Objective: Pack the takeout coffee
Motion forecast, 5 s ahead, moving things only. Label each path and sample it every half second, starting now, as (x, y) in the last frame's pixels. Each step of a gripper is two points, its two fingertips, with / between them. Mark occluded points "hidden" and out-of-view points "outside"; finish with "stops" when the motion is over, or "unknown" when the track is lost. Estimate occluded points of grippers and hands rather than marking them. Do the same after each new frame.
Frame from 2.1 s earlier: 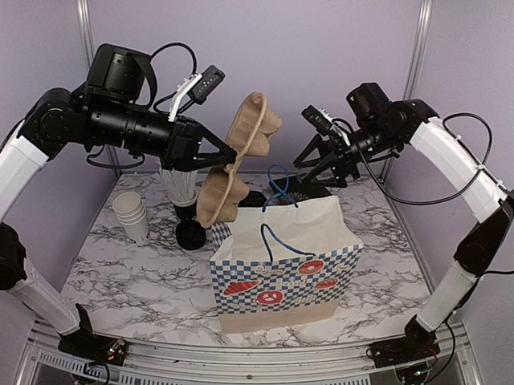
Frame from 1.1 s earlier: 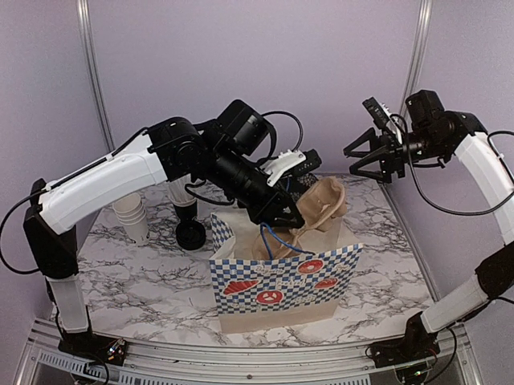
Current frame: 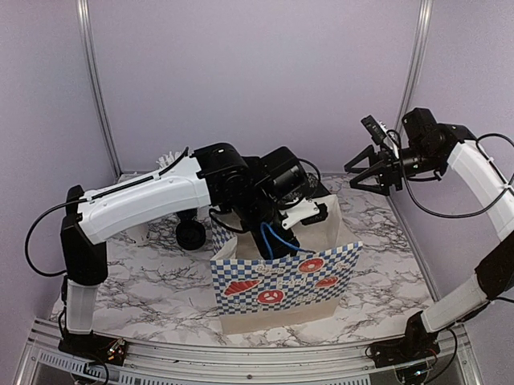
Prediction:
blue checkered paper bag: (283, 265) (283, 265) (283, 265) (274, 265) (214, 272) (167, 261) (173, 261) stops
robot's left gripper: (284, 248)/(292, 264) (243, 150)/(259, 178) (258, 197)/(269, 214) (253, 223)/(253, 224) (181, 220)/(181, 220) (153, 212)/(153, 212) (151, 207)/(160, 217) (154, 206)/(164, 217) (153, 208)/(163, 219) (155, 211)/(165, 222) (157, 213)/(167, 223)
robot's right gripper: (351, 184)/(346, 169) (350, 190)/(345, 175) (351, 194)/(345, 180) (346, 195)/(342, 181) (309, 189)/(311, 178) (288, 197)/(293, 188) (272, 240)/(268, 219) (263, 250)/(257, 227) (258, 251)/(253, 226) (260, 258)/(256, 233) (262, 260)/(259, 239)

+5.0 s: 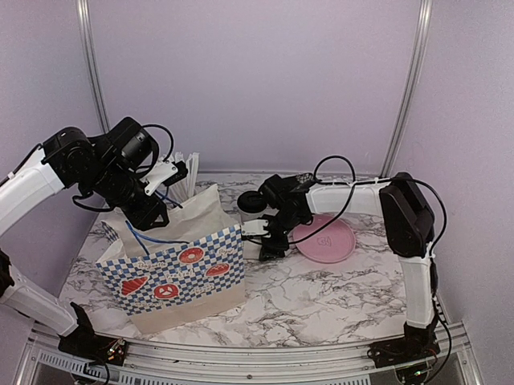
blue checkered paper bag: (173, 261) (180, 266) (242, 269) (251, 265) (260, 262) (263, 261) stops
white coffee cup with black lid: (254, 246) (280, 239) (328, 195) (315, 186) (300, 178) (292, 180) (287, 188) (264, 174) (228, 163) (242, 212) (253, 228)
robot's left gripper: (157, 213)/(166, 223) (188, 229)/(191, 233) (241, 221)/(242, 223) (261, 200)/(266, 208) (235, 161)/(249, 190) (258, 155)/(271, 191) (263, 162)/(274, 193) (238, 150)/(250, 180) (192, 147)/(206, 175) (219, 190)/(231, 218) (246, 208)/(257, 236)
robot's right gripper: (262, 260)/(259, 239) (294, 253)/(293, 232) (336, 217)/(340, 196) (335, 180)/(337, 157) (315, 200)/(308, 175) (298, 214)/(288, 186) (298, 217)/(288, 189) (303, 200)/(293, 165) (267, 202)/(264, 183) (265, 188)/(265, 188) (278, 182)/(277, 172)

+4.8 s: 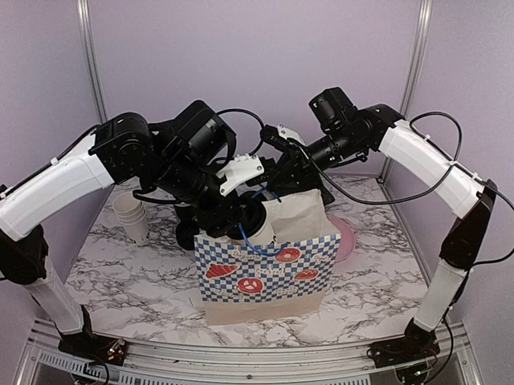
brown cardboard cup carrier: hidden hidden hidden hidden (271, 272) (272, 276) (276, 285) (279, 298) (278, 304) stops
blue checkered paper bag: (266, 258) (266, 259) (265, 259) (267, 258) (272, 260) (275, 267) (273, 277) (267, 292) (257, 303) (252, 306) (259, 307)
white coffee cup with black lid: (251, 227) (255, 229) (262, 223) (259, 243) (255, 259) hidden hidden hidden hidden hidden hidden
robot's left gripper: (237, 201)/(248, 229) (244, 206)/(255, 236) (242, 191)/(255, 222) (252, 216)/(262, 245) (244, 255)/(251, 287) (235, 270)/(247, 305) (224, 261)/(239, 294) (221, 269)/(238, 303) (218, 279)/(230, 311) (222, 271)/(233, 305) (228, 275)/(234, 309)
robot's right gripper: (270, 188)/(269, 182) (280, 189)/(278, 172) (267, 197)/(267, 196) (267, 193)/(267, 193) (281, 176)/(279, 168) (290, 195)/(290, 187) (293, 235)/(288, 224) (292, 244)/(286, 231) (290, 260)/(282, 246) (284, 268)/(276, 254) (289, 214)/(285, 203)

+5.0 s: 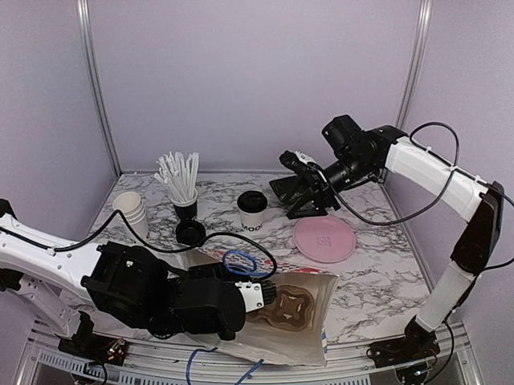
brown cardboard cup carrier: (275, 305) (275, 306) (275, 305) (275, 304) (275, 304) (273, 309) (275, 315) (278, 316) (280, 318) (281, 321) hidden
blue checkered paper bag: (259, 307) (260, 310) (260, 309) (261, 307) (263, 300) (263, 288) (264, 281) (268, 282) stops
white coffee cup with black lid: hidden hidden (244, 293) (244, 292) hidden hidden (242, 305) (247, 301) (249, 302) (250, 305) hidden
robot's left gripper: (228, 274)/(234, 308) (231, 278)/(234, 311) (235, 279)/(235, 311) (235, 280)/(234, 312) (237, 282)/(236, 313) (238, 282)/(239, 313) (234, 283)/(240, 313) (240, 282)/(248, 311) (240, 279)/(249, 310) (242, 270)/(255, 310) (250, 228)/(266, 271)
robot's right gripper: (288, 218)/(283, 206) (286, 246)/(285, 238) (286, 246)/(285, 239) (285, 246)/(284, 239) (285, 246)/(284, 239) (287, 249)/(285, 242) (288, 251)/(287, 244) (290, 254)/(288, 246) (290, 253)/(288, 246) (292, 249)/(290, 240) (295, 234)/(294, 226)

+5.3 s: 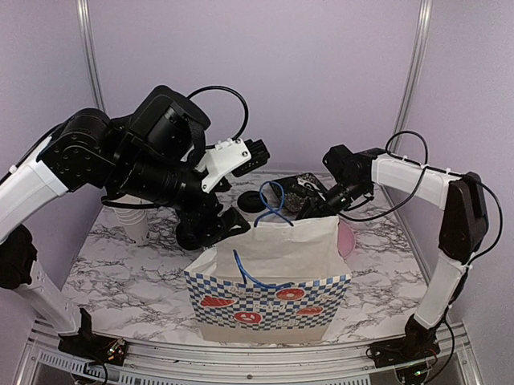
blue checkered paper bag: (268, 282) (269, 282) (261, 279) (214, 264) (192, 259) stops
white coffee cup with black lid: (252, 211) (252, 211) (252, 211) hidden (252, 211) (252, 211) (252, 211) (252, 211) (252, 211) (252, 211) (262, 218)
robot's left gripper: (229, 189)/(248, 228) (254, 218)/(257, 228) (239, 232)/(240, 233) (178, 216)/(178, 216) (156, 213)/(158, 217) (155, 208)/(170, 229) (157, 210)/(171, 231) (158, 211)/(172, 232) (159, 212)/(173, 233) (159, 213)/(173, 233) (165, 217)/(176, 234)
robot's right gripper: (296, 234)/(296, 226) (303, 232)/(302, 223) (303, 228)/(302, 219) (292, 212)/(293, 202) (262, 203)/(268, 186) (249, 207)/(259, 191) (246, 205)/(255, 192) (246, 203)/(256, 189) (246, 199)/(258, 184) (249, 206)/(260, 192) (254, 209)/(263, 196)

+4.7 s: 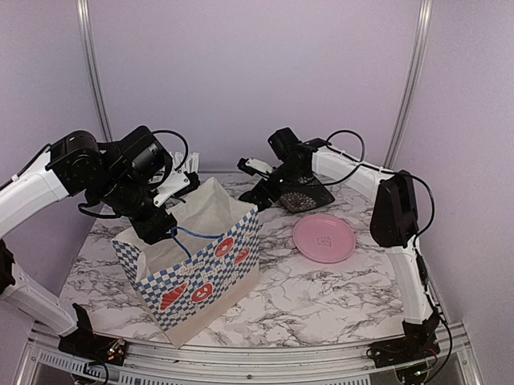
blue checkered paper bag: (190, 260) (193, 260) (204, 258) (220, 254) (226, 252) (220, 253) (220, 253) (221, 253) (225, 251) (233, 247) (241, 246)
white coffee cup with black lid: (252, 211) (267, 221) (290, 248) (307, 272) (311, 278) (311, 281) (312, 277) (316, 231) (315, 176) (296, 166) (277, 190)
robot's left gripper: (161, 214)/(174, 234) (170, 219)/(177, 231) (201, 217)/(201, 218) (229, 206)/(229, 207) (225, 193)/(235, 213) (217, 183)/(230, 206) (214, 184)/(227, 208) (195, 174)/(210, 201) (215, 201)/(218, 207) (229, 193)/(230, 193) (233, 194)/(233, 195)
robot's right gripper: (250, 207)/(260, 194) (259, 212)/(268, 199) (295, 240)/(299, 223) (312, 270)/(308, 250) (320, 280)/(311, 256) (320, 285)/(310, 260) (320, 279)/(311, 256) (327, 225)/(324, 202) (331, 182)/(330, 157) (309, 168)/(305, 138) (295, 191)/(288, 157)

